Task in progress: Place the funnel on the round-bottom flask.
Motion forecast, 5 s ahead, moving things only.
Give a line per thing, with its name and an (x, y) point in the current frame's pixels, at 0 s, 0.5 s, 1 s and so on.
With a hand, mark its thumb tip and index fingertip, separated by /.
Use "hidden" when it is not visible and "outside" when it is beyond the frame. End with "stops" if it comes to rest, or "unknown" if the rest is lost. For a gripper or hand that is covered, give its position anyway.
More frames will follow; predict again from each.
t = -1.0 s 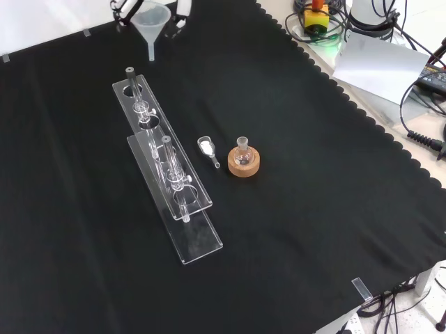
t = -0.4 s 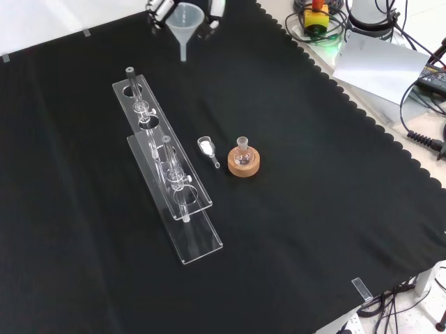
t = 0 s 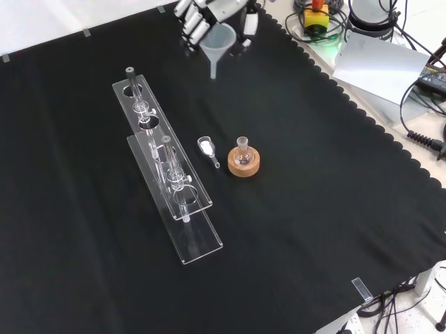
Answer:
translucent plastic funnel: (217, 43) (232, 66) (242, 79) (249, 90) (254, 96) (253, 104) (251, 108) (249, 111) (248, 113) (247, 115) (246, 118)
white and black robot hand: (233, 53)/(192, 53) (250, 74)/(208, 77) (259, 87)/(218, 91) (267, 97)/(227, 102) (271, 104)/(232, 109) (271, 111)/(231, 117) (268, 116)/(228, 122) (266, 118)/(227, 124) (266, 120)/(226, 126) (264, 122)/(225, 129) (263, 126)/(224, 132)

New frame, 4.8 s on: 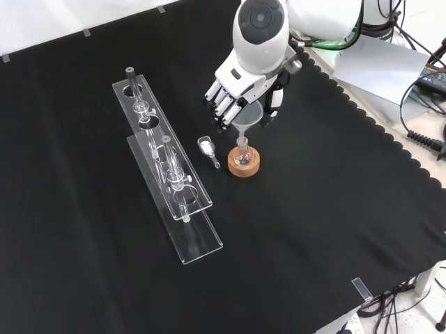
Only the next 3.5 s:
translucent plastic funnel: (245, 117) (246, 120) (246, 123) (246, 125) (238, 126) stops
white and black robot hand: (263, 125)/(223, 131) (263, 127)/(224, 134) (263, 130)/(224, 137) (263, 131)/(224, 138) (269, 129)/(214, 138) (276, 126)/(215, 132) (265, 106)/(213, 109) (259, 93)/(211, 95)

